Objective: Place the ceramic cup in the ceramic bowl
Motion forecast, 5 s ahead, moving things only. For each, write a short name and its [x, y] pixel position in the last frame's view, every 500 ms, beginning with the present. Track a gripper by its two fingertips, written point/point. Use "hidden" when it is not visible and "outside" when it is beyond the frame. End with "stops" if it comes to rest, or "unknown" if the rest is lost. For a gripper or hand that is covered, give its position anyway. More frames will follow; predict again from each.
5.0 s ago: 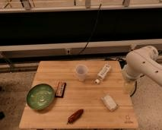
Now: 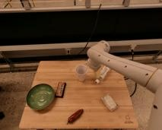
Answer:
translucent white cup: [82, 73] [80, 72] [79, 72] [78, 72] [77, 72] [76, 72] [75, 71] [74, 71] [73, 71] [72, 71] [71, 71]
robot's right gripper: [97, 79]/[85, 68] [94, 80]/[82, 69] [92, 81]/[79, 71] [91, 81]/[78, 72] [90, 80]/[77, 72] [89, 80]/[76, 71] [88, 79]/[75, 71] [88, 78]/[75, 71] [84, 77]/[76, 72] [82, 75]/[76, 73] [76, 72]/[75, 72]

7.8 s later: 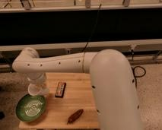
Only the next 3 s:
translucent white cup: [38, 90] [35, 91] [32, 90] [24, 97] [24, 103] [24, 106] [26, 107]
green ceramic bowl: [31, 108] [27, 111] stops
robot's right gripper: [45, 90]/[44, 90] [43, 91]/[42, 91] [41, 90]/[40, 90] [33, 97]/[32, 97] [34, 103]/[25, 106] [43, 103]/[22, 110] [45, 102]/[23, 108]

